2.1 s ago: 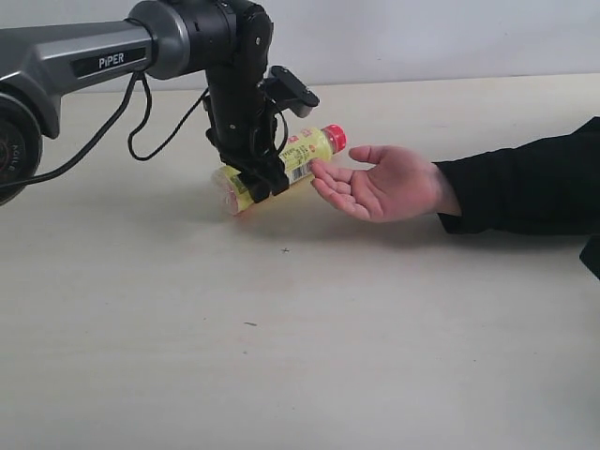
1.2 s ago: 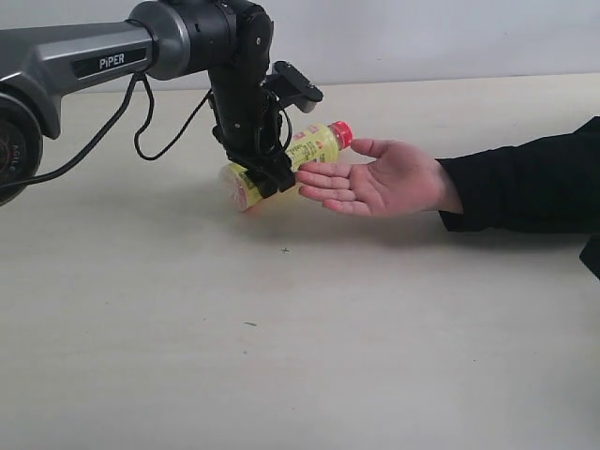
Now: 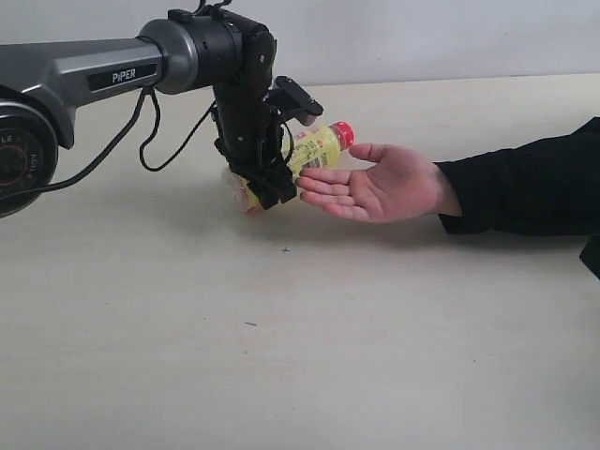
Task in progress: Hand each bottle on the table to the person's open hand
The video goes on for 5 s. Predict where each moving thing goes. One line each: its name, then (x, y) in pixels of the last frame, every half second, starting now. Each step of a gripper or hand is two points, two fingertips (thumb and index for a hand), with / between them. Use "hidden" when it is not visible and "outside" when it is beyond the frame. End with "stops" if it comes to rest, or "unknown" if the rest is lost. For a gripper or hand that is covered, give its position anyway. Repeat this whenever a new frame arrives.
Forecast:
yellow bottle with red cap: (289, 165) (280, 98) (303, 115) (331, 145) (358, 174) (362, 185) hidden hidden hidden hidden hidden
person's hand: (351, 150)/(302, 172) (351, 152)/(301, 173) (352, 150)/(302, 171) (353, 147)/(303, 168) (356, 145)/(306, 164) (367, 146)/(324, 153) outside outside outside outside outside
robot's left gripper: (258, 178)/(282, 209) (253, 99)/(289, 126) (320, 109)/(374, 131) (342, 168)/(398, 180) (343, 171)/(403, 185) (326, 125)/(402, 157) (398, 156)/(399, 156) (228, 143)/(229, 144) outside outside outside

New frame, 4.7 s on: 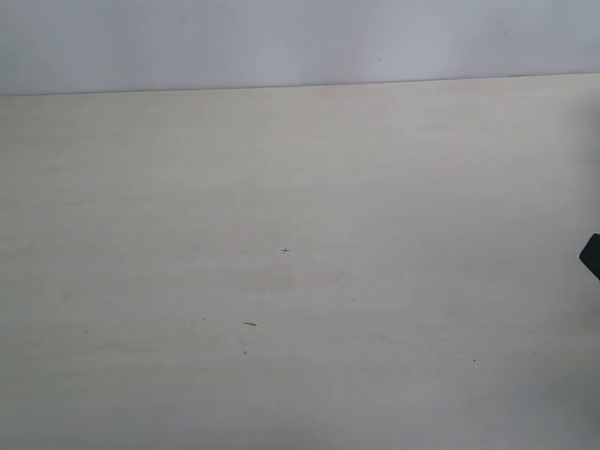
robot's right gripper: (588, 247)/(589, 247) (588, 247)/(589, 247) (588, 247)/(589, 247) (588, 247)/(589, 247) (588, 247)/(589, 247) (588, 247)/(589, 247) (588, 247)/(589, 247) (588, 247)/(589, 247) (588, 247)/(589, 247) (590, 245)/(591, 245) outside

